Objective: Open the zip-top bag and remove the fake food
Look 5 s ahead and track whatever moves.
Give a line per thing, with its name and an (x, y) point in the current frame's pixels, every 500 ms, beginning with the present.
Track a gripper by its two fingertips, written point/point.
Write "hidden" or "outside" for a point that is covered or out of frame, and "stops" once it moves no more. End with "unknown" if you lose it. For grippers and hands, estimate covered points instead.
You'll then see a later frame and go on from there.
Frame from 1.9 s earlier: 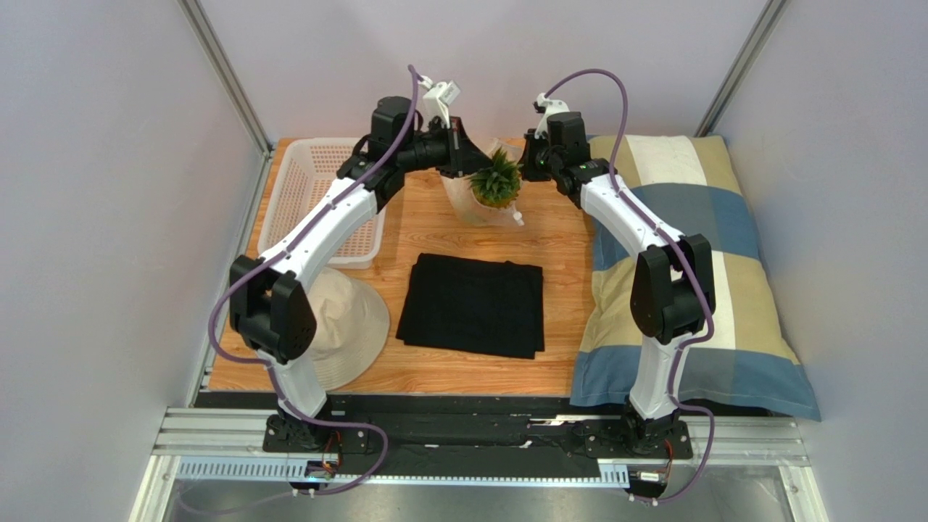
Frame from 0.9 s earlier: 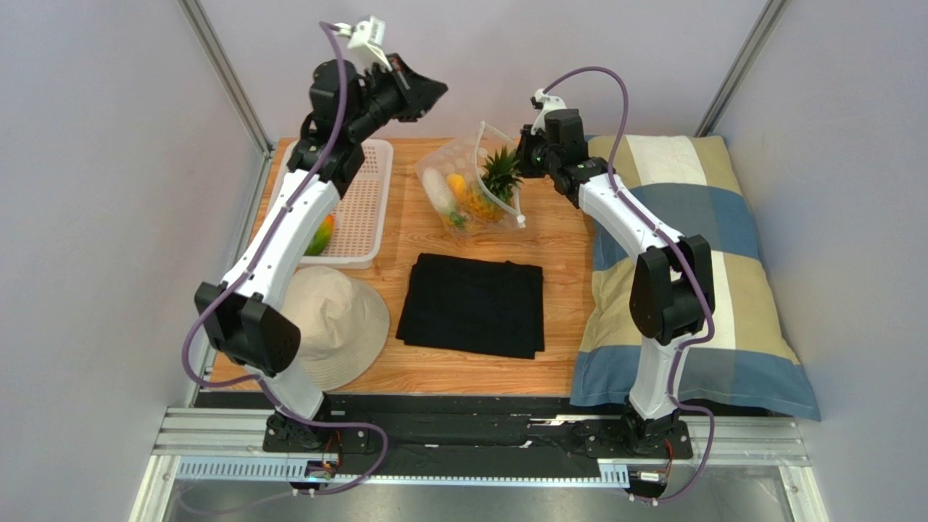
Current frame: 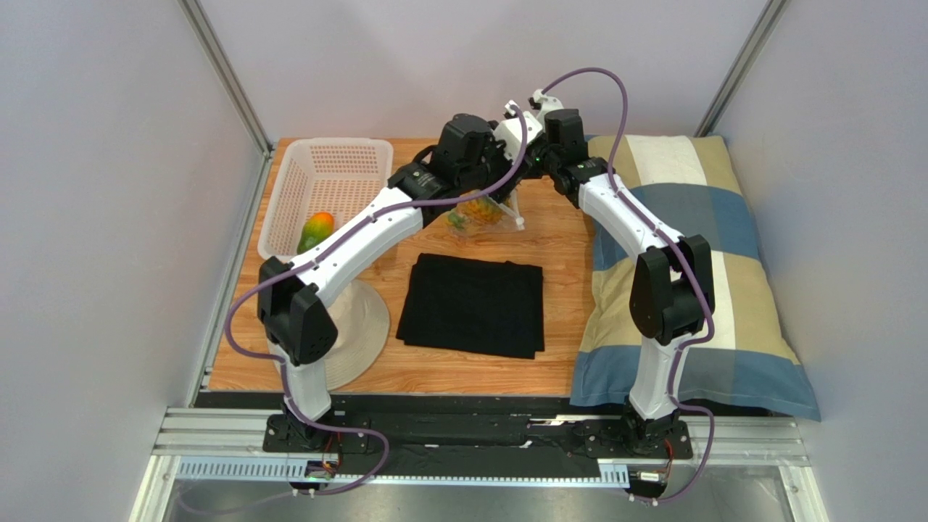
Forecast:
clear polka-dot zip-top bag: (474, 190) (473, 190) (470, 192) (470, 201) (485, 212) (506, 177) (508, 167) (503, 169) (498, 174) (502, 184) (511, 196)
toy pineapple: (489, 193) (489, 193) (486, 183) (486, 164) (465, 134) (365, 165) (347, 213) (343, 221) (346, 220) (339, 215) (339, 215)
white toy radish with green leaves: (447, 202) (447, 203) (447, 204) (448, 208) (464, 226) (495, 187) (502, 174) (499, 176) (495, 180) (491, 188) (500, 199)
toy peach: hidden hidden hidden (470, 226) (500, 240) (512, 218) (515, 212) (515, 212) (515, 211) (517, 215) (525, 223)
yellow-orange toy lemon: hidden hidden hidden (465, 197) (486, 215) (518, 189) (524, 184) (519, 187) (516, 189) (514, 190) (529, 198)
robot's left gripper: (502, 161)/(520, 180) (493, 169)/(506, 184) (494, 162)/(494, 162) (491, 146)/(491, 146) (456, 115)/(456, 115) (340, 124)/(340, 124) (326, 188)/(326, 188) (330, 194)/(360, 179) (442, 124)/(454, 123) (495, 161)/(503, 161) (483, 187)/(502, 187)
robot's right gripper: (506, 164)/(506, 164) (504, 163)/(504, 163) (505, 162)/(505, 162) (504, 163)/(504, 163) (510, 163)/(511, 163) (528, 144)/(528, 144) (529, 147)/(530, 147) (521, 148)/(521, 148) (512, 151)/(512, 151) (510, 148)/(510, 148) (499, 149)/(499, 149)

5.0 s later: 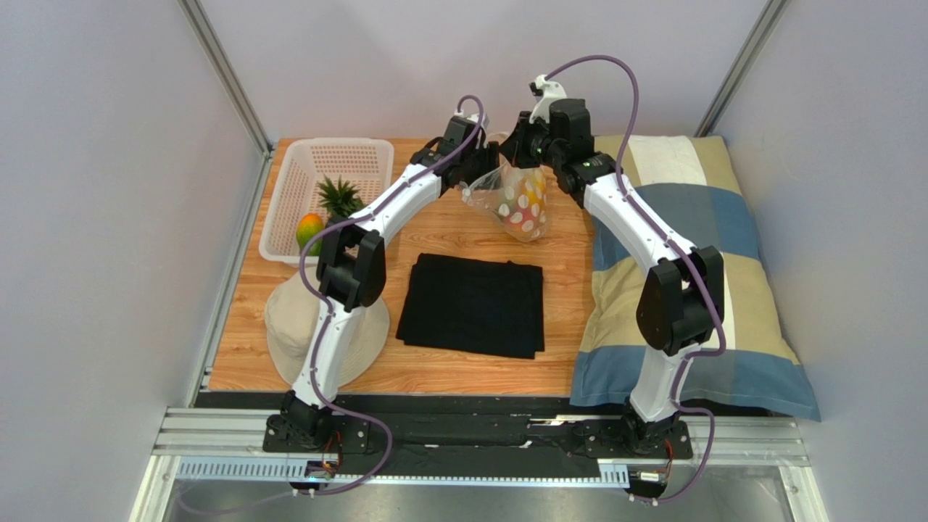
toy pineapple: (339, 215) (339, 215) (339, 215) (339, 215) (339, 215) (341, 215) (347, 216) (339, 221) (328, 228) (320, 233) (312, 235)
white toy radish with green leaves: (500, 199) (503, 207) (503, 209) (504, 210) (502, 206) (481, 187) (437, 153) (383, 156) (357, 189) (355, 201) (353, 199)
robot's left gripper: (483, 185)/(502, 185) (489, 210)/(504, 210) (487, 221)/(503, 221) (493, 224)/(506, 223) (496, 224)/(496, 224) (499, 169)/(499, 169) (465, 154)/(465, 154) (349, 167)/(349, 167) (334, 178)/(362, 164) (454, 166)/(457, 165) (488, 192)/(488, 192)
robot's right gripper: (500, 149)/(500, 149) (495, 162)/(496, 162) (495, 162)/(495, 162) (495, 162)/(496, 162) (496, 162)/(497, 162) (500, 163)/(500, 163) (503, 168)/(503, 168) (503, 168)/(503, 168) (502, 168)/(502, 168) (495, 169)/(496, 169) (485, 167)/(485, 167)

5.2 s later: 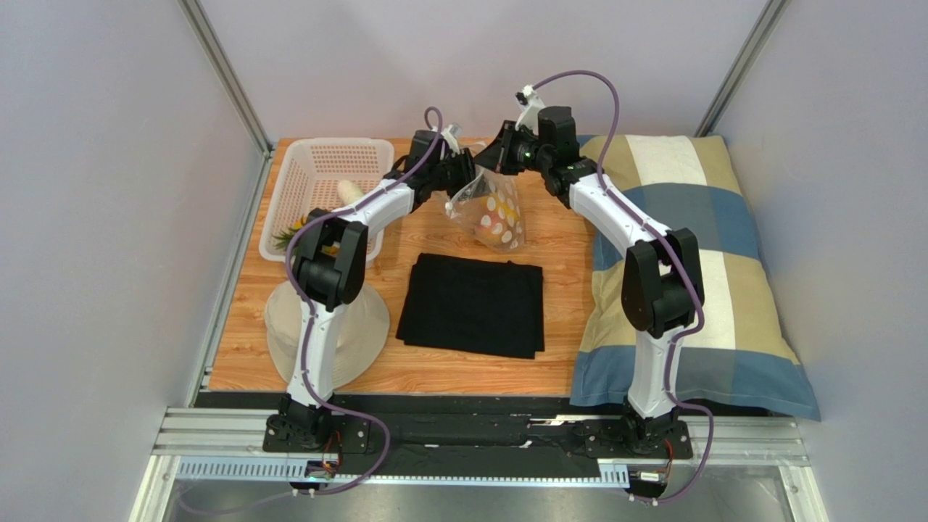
clear polka-dot zip-top bag: (487, 207) (490, 207) (486, 211) (486, 211) (486, 212) (487, 213) (486, 211) (478, 210) (473, 217) stops
toy peach: (493, 231) (494, 231) (494, 231) (493, 233) (493, 237) (492, 239) (481, 229) (453, 209) (365, 194) (342, 192) hidden
robot's left gripper: (490, 192)/(496, 189) (476, 214)/(490, 210) (475, 223)/(491, 219) (480, 227)/(497, 222) (485, 233)/(503, 226) (489, 235)/(506, 230) (475, 219)/(493, 216) (445, 195)/(466, 195) (342, 191)/(366, 182) (334, 187)/(354, 175) (363, 203)/(365, 202)
robot's right gripper: (475, 159)/(475, 160) (492, 173)/(516, 177) (520, 215)/(530, 219) (511, 230)/(511, 230) (504, 225)/(504, 225) (504, 226)/(504, 226) (520, 223)/(520, 223) stops

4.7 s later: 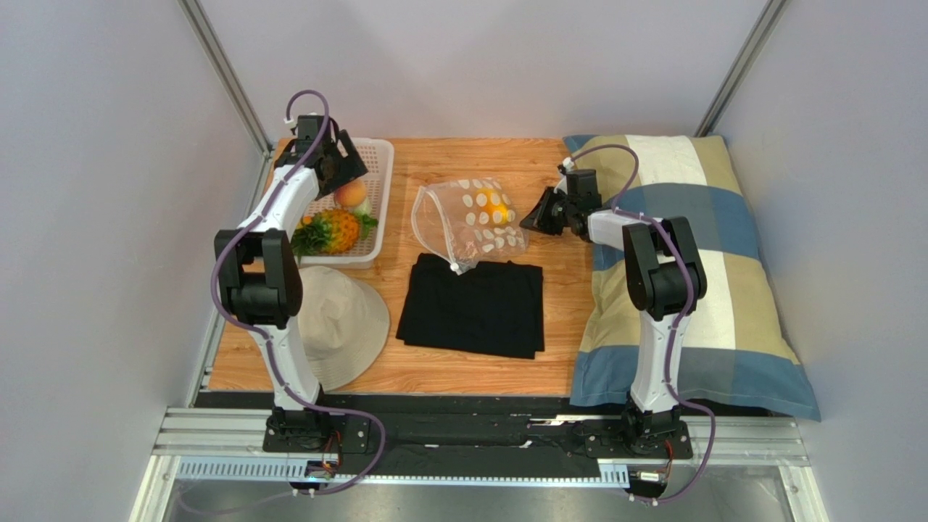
clear polka-dot zip-top bag: (468, 222) (468, 222) (476, 219) (478, 213) (470, 204) (467, 203) (469, 204) (479, 194) (481, 190) (478, 189) (485, 179)
toy peach: (349, 193) hidden (329, 196) (329, 196) (329, 196) (329, 196) (329, 196) (329, 196) (329, 196) hidden (329, 196)
yellow-orange toy lemon: (499, 213) (499, 213) (498, 209) (496, 205) (489, 208) (483, 208) (482, 201) (478, 198) (474, 201) (421, 215) (362, 179)
robot's left gripper: (330, 189)/(359, 173) (390, 210)/(390, 210) (452, 232)/(452, 232) (463, 214)/(471, 209) (470, 208)/(485, 201) (469, 212)/(490, 204) (476, 209)/(486, 205) (476, 194)/(490, 188) (474, 196)/(488, 190) (432, 222)/(445, 214) (359, 182)/(374, 172)
robot's right gripper: (522, 224)/(522, 224) (521, 224)/(522, 224) (519, 220)/(519, 220) (521, 183)/(521, 183) (503, 202)/(503, 202) (495, 203)/(495, 204) (510, 210)/(510, 210) (518, 211)/(537, 219) (515, 219)/(519, 222) (519, 212)/(519, 212) (540, 199)/(547, 204)

